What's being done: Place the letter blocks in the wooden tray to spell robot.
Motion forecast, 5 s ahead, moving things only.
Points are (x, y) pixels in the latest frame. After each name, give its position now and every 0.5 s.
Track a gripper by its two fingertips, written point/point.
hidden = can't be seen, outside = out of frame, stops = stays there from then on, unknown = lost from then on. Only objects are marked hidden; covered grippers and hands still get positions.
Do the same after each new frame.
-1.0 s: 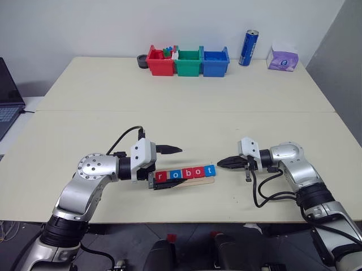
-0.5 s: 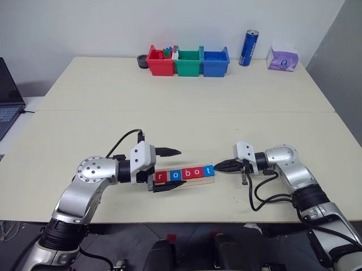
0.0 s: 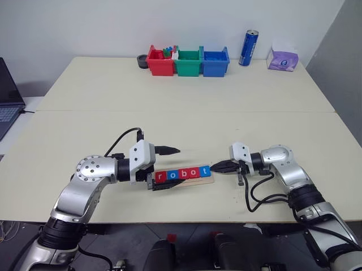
left gripper: (180, 151)/(186, 180) (179, 152)/(184, 181) (179, 152)/(184, 181) (180, 151)/(184, 180) (179, 151)/(184, 180) (179, 151)/(184, 180) (179, 151)/(184, 180) (179, 151)/(184, 180) (176, 154)/(181, 182) (173, 156)/(177, 185) (165, 160)/(170, 187)
right gripper: (210, 168)/(210, 169) (209, 167)/(209, 169) (210, 169)/(210, 171) (208, 169)/(209, 171) (212, 169)/(212, 171) (210, 170)/(210, 172) (208, 171)/(209, 172) (208, 171)/(208, 172) (209, 171)/(209, 174) (211, 172)/(211, 176) (213, 171)/(214, 182)

